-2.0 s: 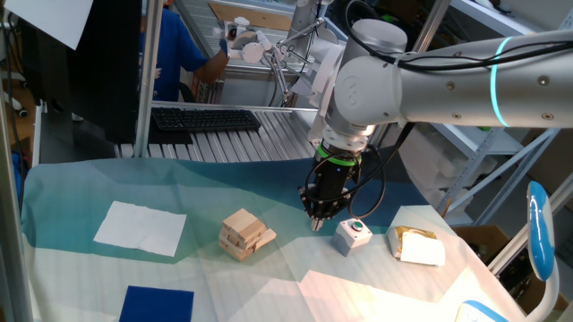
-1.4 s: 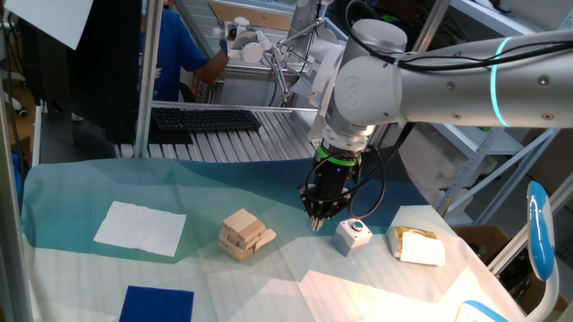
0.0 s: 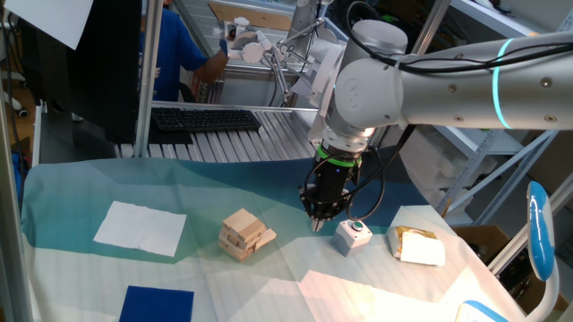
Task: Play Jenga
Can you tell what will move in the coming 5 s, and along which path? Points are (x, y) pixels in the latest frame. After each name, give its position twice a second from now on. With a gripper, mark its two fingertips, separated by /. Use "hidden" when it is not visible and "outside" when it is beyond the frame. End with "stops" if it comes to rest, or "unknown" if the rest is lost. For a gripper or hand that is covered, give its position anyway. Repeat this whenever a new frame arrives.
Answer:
gripper: (314, 229)/(314, 229) (313, 229)/(313, 229) (312, 228)/(312, 228) (309, 225)/(309, 225) (301, 222)/(301, 222) (295, 217)/(295, 217) (290, 211)/(290, 211) (285, 207)/(285, 207) (281, 206)/(284, 209) (276, 205)/(286, 212) (274, 205)/(287, 213)

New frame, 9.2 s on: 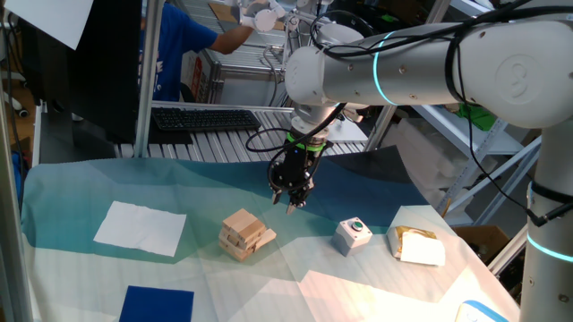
gripper: (276, 205)/(287, 213) (274, 208)/(284, 217) (268, 213)/(283, 225) (264, 212)/(280, 224) (264, 216)/(274, 224) (262, 218)/(278, 231) (263, 220)/(279, 232) (264, 224)/(280, 236) (263, 225)/(278, 238) (265, 230)/(275, 238) (265, 230)/(275, 239)

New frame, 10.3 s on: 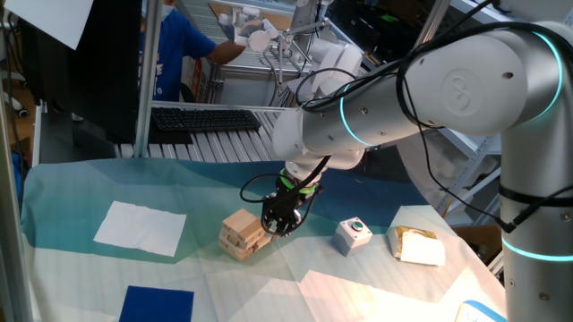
wooden Jenga block: (264, 240) (265, 240) (265, 240) (266, 240) (266, 240) (267, 240) (268, 240) (269, 240) (272, 239) (278, 237) (286, 236)
gripper: (267, 235)/(272, 240) (267, 235)/(273, 240) (267, 235)/(273, 240) (268, 234)/(274, 239) (269, 235)/(275, 240) (269, 235)/(275, 240) (271, 235)/(276, 240) (272, 235)/(278, 240) (275, 235)/(281, 239) (279, 232)/(285, 237) (282, 232)/(289, 235)

